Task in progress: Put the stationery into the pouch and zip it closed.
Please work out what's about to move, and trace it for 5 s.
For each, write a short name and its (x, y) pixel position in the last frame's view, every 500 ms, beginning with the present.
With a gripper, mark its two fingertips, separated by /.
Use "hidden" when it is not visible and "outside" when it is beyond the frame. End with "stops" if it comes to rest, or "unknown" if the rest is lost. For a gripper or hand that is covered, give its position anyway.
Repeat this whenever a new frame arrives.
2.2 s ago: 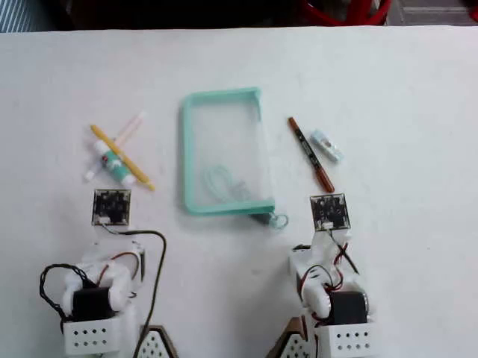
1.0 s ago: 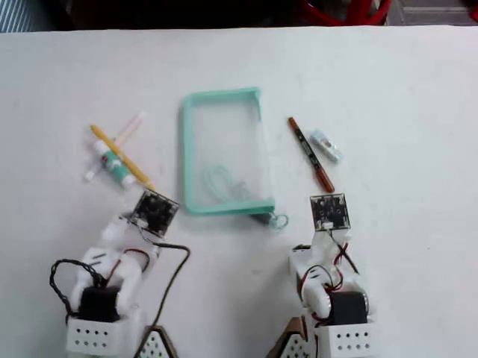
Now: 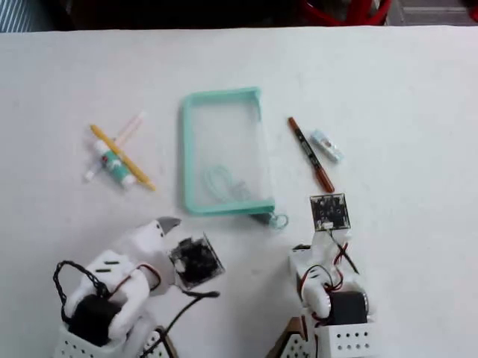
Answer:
teal-trimmed mesh zipper pouch: (227, 151) (227, 151) (227, 151) (227, 151) (227, 151) (227, 151) (227, 151) (230, 145) (236, 128) (245, 109) (248, 91)
left gripper: (181, 220)/(192, 238) (184, 208)/(195, 232) (180, 195)/(192, 222) (182, 193)/(194, 219) (187, 195)/(201, 222) (191, 196)/(205, 222) (194, 192)/(208, 213) (202, 181)/(213, 198) (211, 164)/(217, 176) (217, 154)/(220, 162) (214, 147)/(218, 155)
right gripper: (317, 235)/(326, 234) (317, 235)/(326, 234) (317, 235)/(326, 234) (317, 235)/(326, 234) (317, 235)/(326, 234) (317, 235)/(326, 234) (317, 235)/(326, 234) (317, 235)/(326, 234) (317, 235)/(326, 234) (322, 232)/(331, 232) (330, 228)/(338, 227)

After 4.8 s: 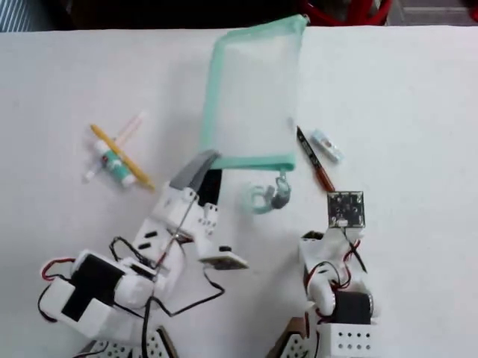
teal-trimmed mesh zipper pouch: (252, 97) (240, 82) (246, 106) (251, 129) (253, 149) (252, 150) (251, 147) (248, 146) (247, 148) (245, 147) (244, 143)
left gripper: (219, 152)/(222, 160) (207, 139)/(212, 147) (208, 142)/(213, 151) (210, 146)/(216, 155) (216, 152)/(222, 160) (212, 150)/(220, 158) (208, 148)/(216, 156) (208, 150)/(217, 158) (212, 153)/(224, 164) (213, 154)/(231, 165) (209, 154)/(235, 159)
right gripper: (329, 228)/(338, 227) (331, 227)/(340, 227) (331, 227)/(340, 227) (331, 227)/(340, 227) (331, 227)/(340, 227) (336, 227)/(347, 227) (342, 224)/(354, 224) (340, 204)/(356, 204) (336, 182)/(360, 180) (324, 158)/(355, 153) (301, 131)/(334, 123)

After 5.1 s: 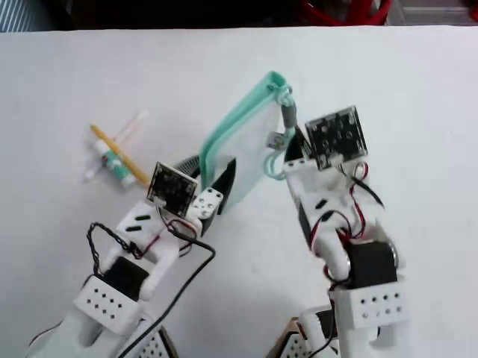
teal-trimmed mesh zipper pouch: (244, 142) (239, 139) (236, 137) (236, 137) (235, 136) (234, 135) (230, 133) (219, 135) (216, 139) (221, 141) (223, 138)
left gripper: (208, 154)/(235, 157) (204, 156)/(223, 154) (203, 156)/(222, 154) (203, 156)/(222, 154) (204, 156)/(222, 154) (204, 157)/(222, 155) (205, 157)/(221, 155) (194, 160)/(210, 158) (189, 162)/(207, 162) (192, 162)/(208, 170) (196, 156)/(208, 182)
right gripper: (297, 125)/(330, 117) (274, 113)/(302, 103) (255, 110)/(282, 98) (262, 106)/(282, 96) (270, 102)/(283, 95) (272, 97)/(279, 92) (252, 91)/(260, 87) (227, 134)/(234, 129) (199, 166)/(206, 161) (192, 190)/(197, 184) (197, 227)/(201, 220)

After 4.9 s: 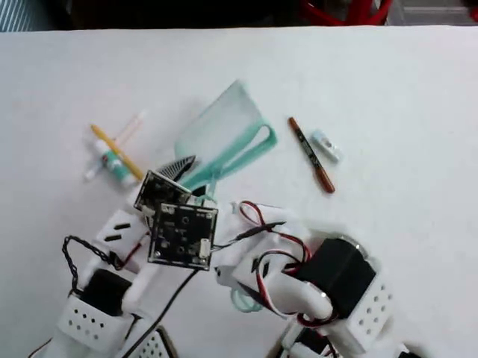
teal-trimmed mesh zipper pouch: (223, 139) (223, 135) (218, 135) (221, 142) (233, 157) (244, 161) (242, 141) (241, 139) (243, 136) (239, 132) (238, 131)
left gripper: (196, 156)/(208, 182) (195, 154)/(206, 182) (190, 155)/(204, 176) (193, 165)/(211, 173) (204, 180)/(221, 184) (214, 177)/(229, 185) (213, 157)/(231, 166) (210, 161)/(231, 170) (208, 162)/(232, 170) (204, 160)/(229, 165) (204, 160)/(229, 165)
right gripper: (198, 226)/(202, 219) (194, 230)/(200, 223) (190, 250)/(203, 229) (223, 198)/(242, 170) (257, 130)/(292, 110) (306, 105)/(345, 96) (321, 116)/(351, 106) (309, 140)/(336, 128) (294, 148)/(321, 136) (301, 153)/(324, 142) (305, 152)/(323, 142)

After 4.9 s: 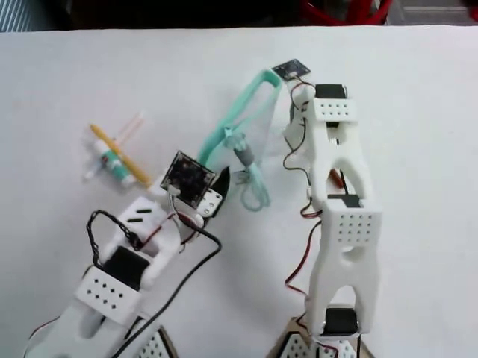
brown and black marker: (315, 152) (316, 153) (315, 126) (314, 80) (313, 35) (290, 15) (252, 14) hidden hidden hidden hidden
right gripper: (304, 152)/(323, 142) (308, 151)/(319, 144) (309, 127)/(318, 123) (308, 87)/(318, 85) (307, 48)/(318, 47) (284, 32)/(295, 30) (245, 31)/(255, 29) (242, 37)/(264, 32) (249, 45)/(284, 37) (318, 42)/(362, 42) (317, 135)/(347, 122)

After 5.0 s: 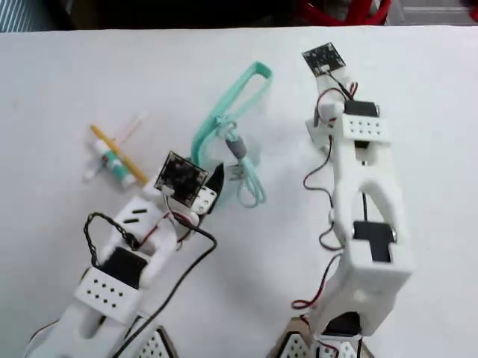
teal-trimmed mesh zipper pouch: (231, 128) (231, 128) (231, 128) (231, 128) (231, 128) (231, 128) (231, 128) (230, 129) (235, 133) (238, 135) (234, 133)
light blue eraser: hidden hidden hidden hidden (221, 40) (238, 44) (243, 47) (242, 49) (251, 69) (263, 71) (256, 66)
left gripper: (196, 160)/(223, 163) (196, 160)/(223, 163) (196, 160)/(223, 163) (196, 160)/(223, 163) (196, 160)/(223, 163) (196, 160)/(223, 163) (196, 160)/(223, 163) (193, 158)/(232, 168) (198, 156)/(234, 167) (202, 155)/(235, 167) (196, 155)/(230, 165)
right gripper: (317, 135)/(347, 122) (317, 151)/(338, 141) (317, 109)/(336, 100) (316, 67)/(334, 60) (230, 46)/(250, 38) (227, 44)/(248, 38) (233, 47)/(254, 41) (232, 50)/(252, 43) (240, 66)/(261, 60) (248, 69)/(268, 64) (246, 82)/(259, 78)

